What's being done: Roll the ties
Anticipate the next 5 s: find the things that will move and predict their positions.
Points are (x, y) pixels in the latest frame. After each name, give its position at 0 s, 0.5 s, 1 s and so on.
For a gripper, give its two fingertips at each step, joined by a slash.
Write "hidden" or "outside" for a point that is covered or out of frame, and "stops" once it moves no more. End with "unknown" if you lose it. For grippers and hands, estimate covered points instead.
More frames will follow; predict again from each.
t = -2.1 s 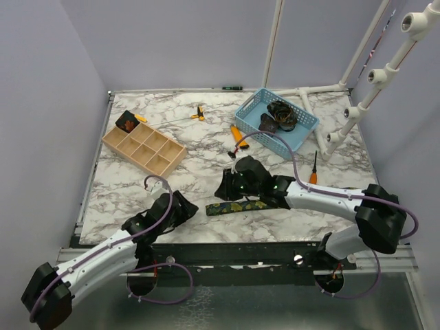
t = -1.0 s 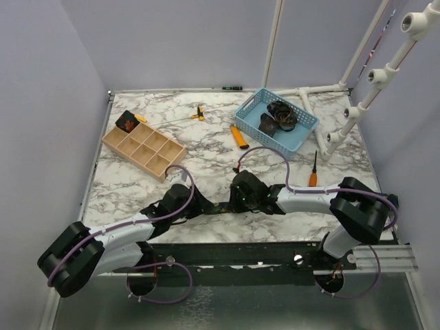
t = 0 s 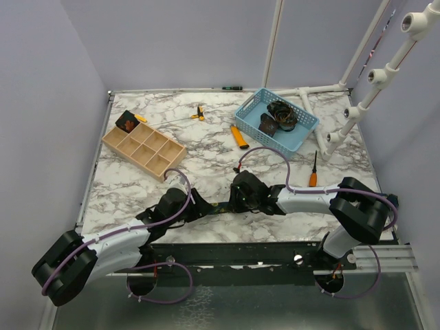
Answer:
dark blue floral tie: (311, 202) (310, 202) (309, 202) (308, 201) (300, 199) (299, 199) (296, 199) (290, 199) (290, 198) (295, 198) (298, 198)
robot's left gripper: (204, 210)/(213, 207) (207, 208)/(212, 207) (209, 210)/(209, 210) (206, 210)/(206, 210) (201, 201)/(201, 201) (197, 204)/(197, 204) (196, 203)/(196, 203) (200, 199)/(200, 199) (201, 199)/(201, 199) (195, 197)/(195, 197) (194, 192)/(194, 192)
robot's right gripper: (228, 208)/(229, 208) (227, 208)/(229, 208) (230, 209)/(234, 208) (228, 207)/(229, 207) (218, 202)/(218, 202) (214, 199)/(215, 199) (206, 205)/(207, 205) (197, 205)/(197, 205) (195, 203)/(195, 203) (198, 201)/(204, 200) (203, 200)/(205, 200)

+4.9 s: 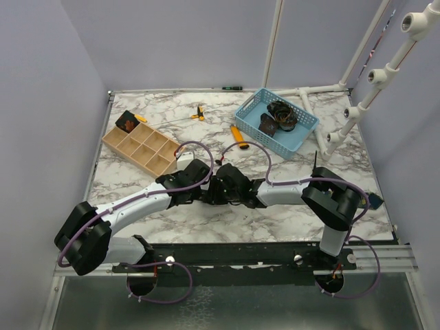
robot's right gripper: (203, 201)/(206, 201) (199, 197)/(200, 197) (194, 199)/(195, 199) (201, 197)/(202, 197) (197, 197)/(198, 197) (192, 198)/(193, 198) (199, 194)/(203, 194) (214, 193)/(218, 193) (204, 193)/(206, 193) (195, 196)/(196, 196) (198, 196)/(201, 196)

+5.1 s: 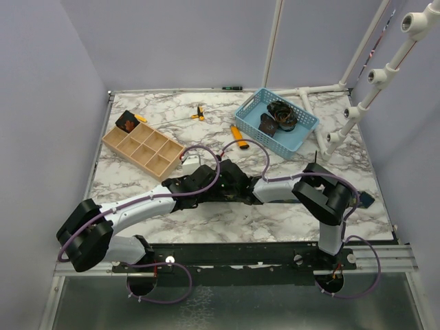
dark blue floral tie: (292, 197) (300, 196) (303, 195) (305, 195) (304, 195) (294, 196) stops
robot's left gripper: (200, 194)/(200, 194) (199, 193)/(199, 193) (207, 194)/(207, 194) (205, 194)/(216, 194) (203, 186)/(217, 185) (169, 183)/(185, 178) (168, 188)/(183, 182) (173, 189)/(189, 184) (183, 186)/(200, 182) (190, 184)/(205, 181) (199, 187)/(210, 186)
robot's right gripper: (198, 195)/(202, 195) (219, 187)/(224, 188) (241, 197)/(246, 199) (242, 198)/(247, 199) (230, 196)/(240, 197) (198, 191)/(212, 189) (207, 197)/(216, 196) (212, 192)/(219, 191) (215, 193)/(221, 193) stops

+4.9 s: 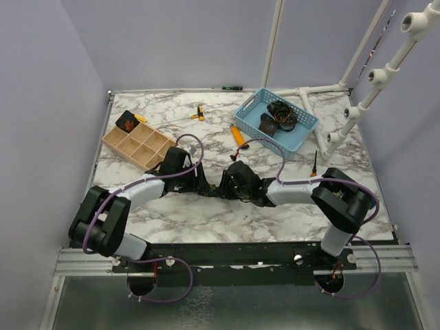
robot's left gripper: (197, 188)/(209, 187) (203, 188)/(207, 188) (200, 194)/(203, 193) (199, 194)/(201, 194) (198, 195)/(200, 195) (196, 194)/(198, 195) (191, 193)/(193, 193) (194, 195)/(196, 195) (196, 197)/(198, 197) (191, 194)/(193, 195) (189, 191)/(190, 192)
robot's right gripper: (216, 193)/(221, 193) (216, 194)/(221, 194) (207, 189)/(211, 189) (208, 197)/(210, 197) (205, 200)/(205, 200) (204, 202)/(208, 202) (230, 202)/(234, 202) (234, 198)/(237, 198) (234, 200)/(238, 200) (245, 193)/(248, 193) (247, 196)/(249, 196)

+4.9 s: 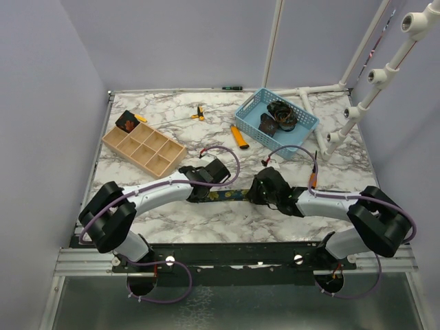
dark blue floral tie: (291, 196) (285, 196) (284, 196) (291, 197) (296, 197) (297, 197) (302, 197) (300, 196) (295, 196) (290, 196) (288, 196)
robot's left gripper: (189, 192)/(191, 192) (188, 188)/(190, 189) (195, 188)/(196, 189) (202, 192)/(204, 193) (197, 190)/(198, 191) (203, 194)/(206, 196) (207, 192)/(216, 197) (208, 190)/(221, 196) (198, 178)/(215, 181) (184, 186)/(197, 182) (184, 191)/(196, 185)
robot's right gripper: (247, 196)/(249, 196) (248, 198)/(253, 199) (256, 200)/(261, 201) (262, 209)/(267, 210) (262, 209)/(267, 210) (264, 210)/(270, 211) (265, 211)/(270, 212) (264, 210)/(270, 211) (254, 211)/(265, 213) (215, 194)/(226, 197) (209, 192)/(216, 194)

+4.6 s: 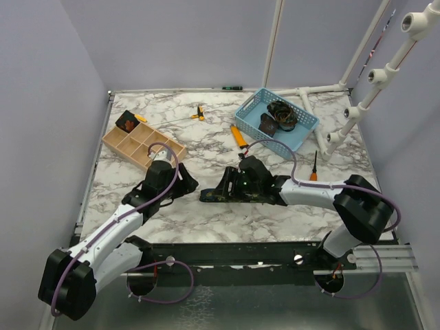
robot's left gripper: (184, 187)/(197, 182) (184, 192)/(196, 186) (187, 194)/(198, 188) (191, 195)/(202, 190) (198, 196)/(208, 192) (202, 197)/(209, 194) (204, 198)/(207, 196) (202, 196)/(205, 195) stops
robot's right gripper: (213, 194)/(224, 197) (209, 193)/(216, 195) (210, 194)/(212, 195) (214, 197)/(214, 197) (214, 196)/(215, 196) (214, 195)/(215, 195) (213, 193)/(219, 193) (216, 194)/(222, 194) (212, 196)/(215, 196) (212, 191)/(213, 191) (214, 191)/(219, 191)

